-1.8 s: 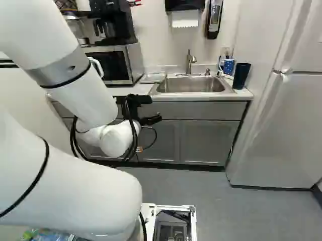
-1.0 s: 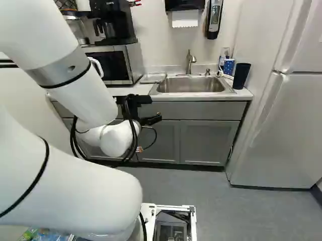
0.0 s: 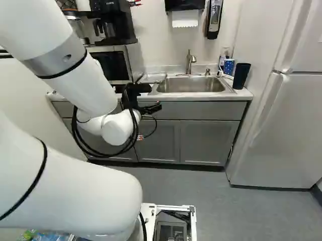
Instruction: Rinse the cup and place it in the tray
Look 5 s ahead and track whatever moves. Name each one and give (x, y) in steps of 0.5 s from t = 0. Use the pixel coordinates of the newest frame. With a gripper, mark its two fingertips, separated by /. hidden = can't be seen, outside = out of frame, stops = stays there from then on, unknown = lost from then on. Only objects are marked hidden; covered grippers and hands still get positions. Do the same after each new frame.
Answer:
black two-finger gripper: (132, 105)/(160, 106) (132, 97)/(160, 98) (133, 90)/(161, 91) (133, 84)/(161, 84) (133, 79)/(161, 79) (132, 74)/(160, 73) (132, 69)/(160, 68) (132, 64)/(160, 64) (132, 60)/(160, 59) (132, 56)/(160, 55) (132, 52)/(160, 51)

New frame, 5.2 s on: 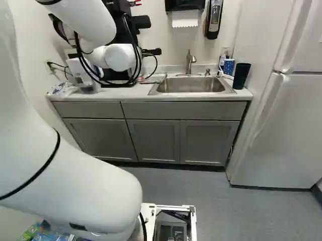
dark plastic cup: (241, 76) (243, 77) (240, 78) (227, 78) (213, 78) (207, 79) stops
metal faucet handle: (189, 53) (188, 53) (183, 53) (169, 54) (154, 55) (146, 56) (144, 57) stops

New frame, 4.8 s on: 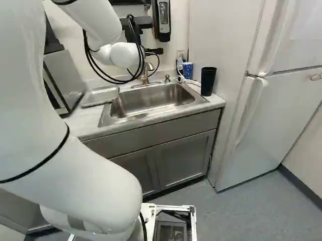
black two-finger gripper: (136, 52)/(163, 51) (138, 53)/(164, 53) (140, 55)/(165, 54) (142, 52)/(166, 51) (142, 52)/(166, 52) (143, 53)/(166, 53) (144, 54)/(167, 54) (144, 54)/(166, 53) stops

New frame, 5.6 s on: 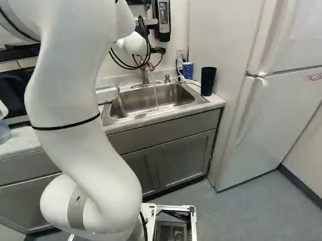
black two-finger gripper: (142, 51)/(165, 51) (140, 55)/(164, 54) (139, 58)/(164, 58) (137, 65)/(163, 65) (134, 75)/(161, 76) (133, 81)/(161, 81) (135, 81)/(162, 83) (139, 81)/(166, 83) (142, 78)/(168, 81) (145, 75)/(170, 79) (147, 73)/(173, 78)

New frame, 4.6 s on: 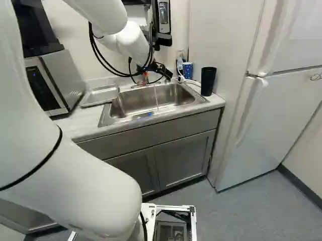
black two-finger gripper: (145, 74)/(170, 79) (148, 73)/(173, 77) (154, 71)/(179, 75) (161, 68)/(185, 71) (168, 65)/(191, 69) (174, 64)/(196, 69) (180, 65)/(200, 71) (184, 68)/(204, 75) (188, 70)/(206, 79) (191, 74)/(209, 82) (194, 77)/(212, 86)

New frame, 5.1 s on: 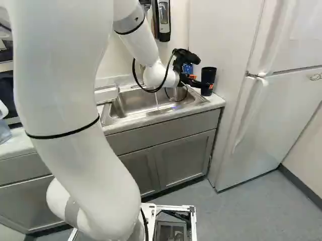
dark plastic cup: (208, 81) (208, 81) (208, 81) (207, 81) (206, 79) (203, 75) (197, 70) (191, 64) (185, 58) (181, 61) (179, 63)
black two-finger gripper: (195, 77)/(212, 86) (196, 76)/(213, 85) (198, 75)/(214, 84) (200, 76)/(214, 83) (201, 75)/(213, 81) (198, 71)/(210, 76) (191, 67)/(204, 71) (185, 61)/(198, 65) (179, 56)/(192, 58) (174, 59)/(188, 60) (173, 62)/(186, 61)

